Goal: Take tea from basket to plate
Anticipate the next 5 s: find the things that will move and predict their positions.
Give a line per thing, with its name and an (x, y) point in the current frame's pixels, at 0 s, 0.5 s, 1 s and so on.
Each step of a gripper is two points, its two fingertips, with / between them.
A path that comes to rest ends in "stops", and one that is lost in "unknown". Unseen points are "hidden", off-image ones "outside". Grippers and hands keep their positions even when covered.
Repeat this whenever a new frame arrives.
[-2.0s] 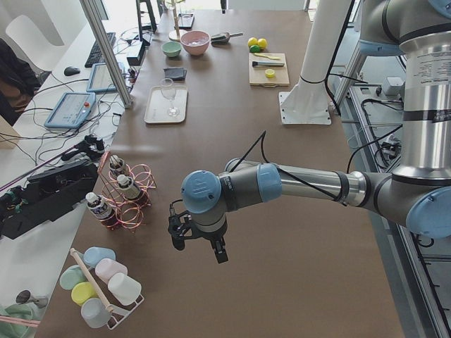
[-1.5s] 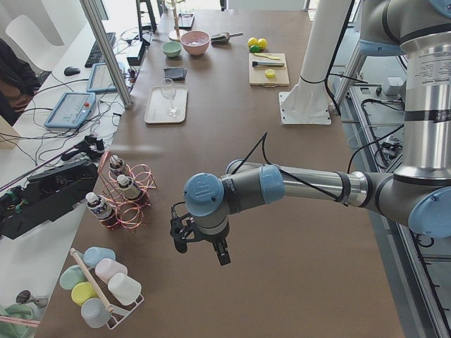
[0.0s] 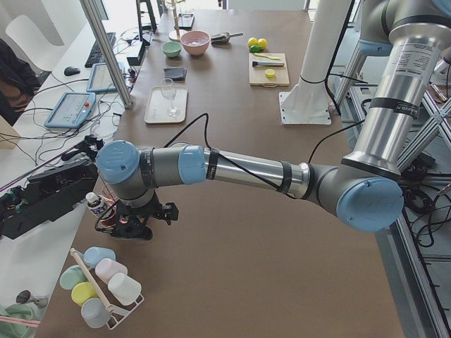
robot's left gripper: (169, 223)/(140, 222) (159, 216)/(128, 221) (163, 205)/(132, 210) (160, 196)/(130, 203) (147, 189)/(118, 194) (141, 178)/(115, 177) (131, 174)/(107, 172) (122, 169)/(100, 166) (115, 170)/(95, 167) stops
robot's right gripper: (220, 8)/(220, 2) (219, 8)/(220, 2) (219, 8)/(220, 2) (219, 8)/(220, 2) (219, 10)/(219, 4) (213, 18)/(211, 12) (213, 29)/(208, 27) (215, 36)/(207, 36) (215, 40)/(207, 40) (217, 47)/(209, 47) (217, 48)/(209, 48)

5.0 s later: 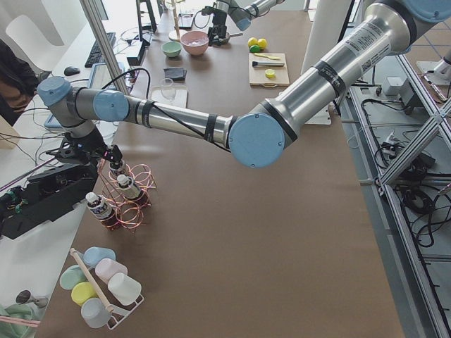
copper wire basket: (128, 194) (139, 187) (151, 180) (163, 172) (178, 152) (194, 131) (207, 115) (215, 105) (221, 98) (224, 92) (227, 86)
tea bottle with white cap: (103, 211) (116, 203) (129, 195) (143, 187) (160, 166) (178, 146) (193, 129) (202, 118) (209, 109) (214, 102) (218, 96)
tea bottle with white cap: (133, 191) (145, 182) (157, 174) (170, 164) (185, 145) (201, 126) (214, 110) (222, 101) (227, 93) (230, 87) (233, 82)
tea bottle with white cap: (122, 173) (131, 165) (141, 158) (151, 150) (165, 131) (180, 112) (192, 97) (201, 89) (207, 83) (211, 78) (214, 73)
robot's left gripper: (118, 168)/(98, 167) (116, 171)/(101, 169) (120, 166)/(115, 165) (145, 135)/(139, 134) (177, 105)/(170, 105) (195, 92)/(189, 92) (204, 79)/(198, 79) (214, 68)/(209, 69) (219, 61)/(214, 62) (220, 58)/(215, 58) (225, 53)/(221, 54)
robot's right gripper: (217, 48)/(209, 48) (218, 47)/(209, 47) (219, 48)/(211, 49) (221, 50)/(213, 51) (222, 51)/(214, 52) (224, 53)/(216, 54) (225, 54)/(216, 55) (223, 55)/(215, 55) stops

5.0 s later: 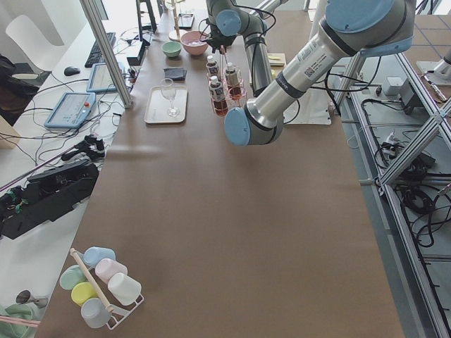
copper wire basket: (227, 86) (229, 85) (231, 86) (233, 88) (235, 90) stops
tea bottle with white cap: (218, 96) (219, 95) (221, 96) (224, 98) (226, 99) stops
tea bottle with white cap: (233, 82) (235, 83) (237, 83) (239, 84) (241, 84) stops
tea bottle with white cap: (214, 73) (216, 74) (218, 74) (220, 75) (222, 76) (225, 77) stops
robot's left gripper: (225, 53)/(221, 54) (229, 52)/(225, 53) (231, 53)/(226, 53) (231, 56)/(227, 57) (232, 61)/(228, 61) (233, 62)/(228, 62) (238, 61)/(234, 61) stops
robot's right gripper: (221, 56)/(212, 55) (219, 55)/(211, 54) (217, 59)/(209, 56) (218, 62)/(210, 59) (219, 64)/(211, 60) (220, 64)/(211, 61) (223, 56)/(213, 54) (227, 52)/(216, 51) (231, 60)/(220, 58) (233, 67)/(221, 62) (231, 67)/(219, 62)

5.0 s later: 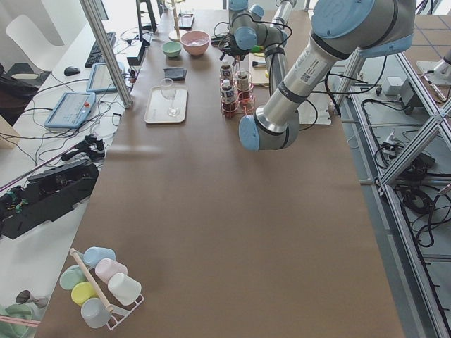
tea bottle with white cap: (226, 77) (226, 77) (226, 77) (226, 77) (225, 75) (222, 65) (219, 54) (210, 50) (196, 52) (181, 56) (167, 61)
robot's right gripper: (231, 67)/(220, 62) (228, 66)/(217, 61) (226, 66)/(217, 61) (224, 67)/(217, 63) (223, 65)/(218, 63) (220, 57)/(216, 55) (216, 40)/(212, 38) (206, 31)/(202, 29) (187, 35)/(184, 32) (163, 37)/(162, 34) (155, 44)/(155, 41)

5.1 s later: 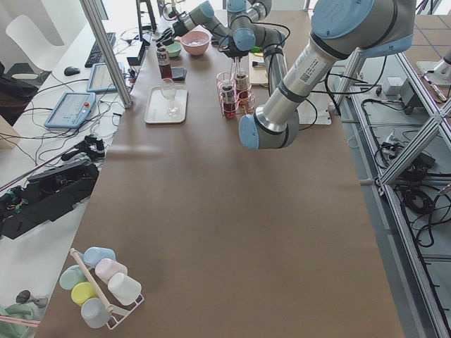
copper wire basket: (236, 92) (233, 92) (231, 92) (225, 99) (214, 118) (202, 138) (188, 172) (180, 189) (171, 197) (165, 205) (167, 200)
tea bottle with white cap: (228, 99) (225, 100) (221, 101) (215, 109) (201, 130) (187, 150) (169, 183) (160, 203) (149, 212) (141, 219) (147, 216)
tea bottle with white cap: (242, 87) (239, 87) (236, 87) (231, 94) (220, 113) (209, 133) (197, 166) (188, 184) (179, 192) (172, 200) (176, 198)
tea bottle with white cap: (164, 62) (166, 69) (168, 75) (170, 80) hidden hidden (168, 80) stops
robot's left gripper: (239, 63)/(235, 63) (239, 63)/(235, 63) (237, 60)/(233, 61) (225, 61)/(220, 62) (213, 77)/(208, 78) (201, 102)/(196, 103) (184, 139)/(178, 139) (172, 163)/(167, 162) (161, 176)/(155, 175) (153, 180)/(148, 180) (155, 179)/(140, 178)
robot's right gripper: (156, 46)/(156, 43) (161, 59)/(161, 55) (162, 63)/(162, 59) (163, 63)/(163, 60) (164, 63)/(164, 56) (166, 60)/(165, 51) (169, 43)/(167, 36) (186, 35)/(183, 29) (201, 33)/(200, 27) (210, 16)/(211, 10) (219, 13)/(219, 6)

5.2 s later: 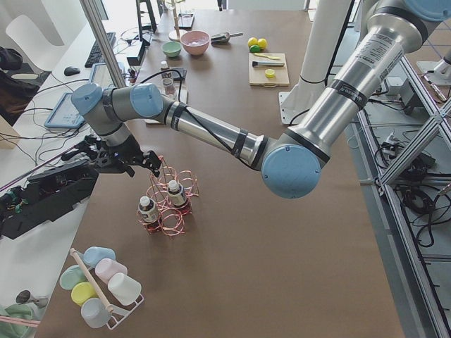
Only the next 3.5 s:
robot's left gripper: (157, 177)/(136, 176) (164, 168)/(140, 168) (175, 170)/(149, 170) (204, 176)/(178, 169) (222, 204)/(205, 186) (236, 237)/(227, 210) (231, 256)/(225, 227) (224, 253)/(219, 226)

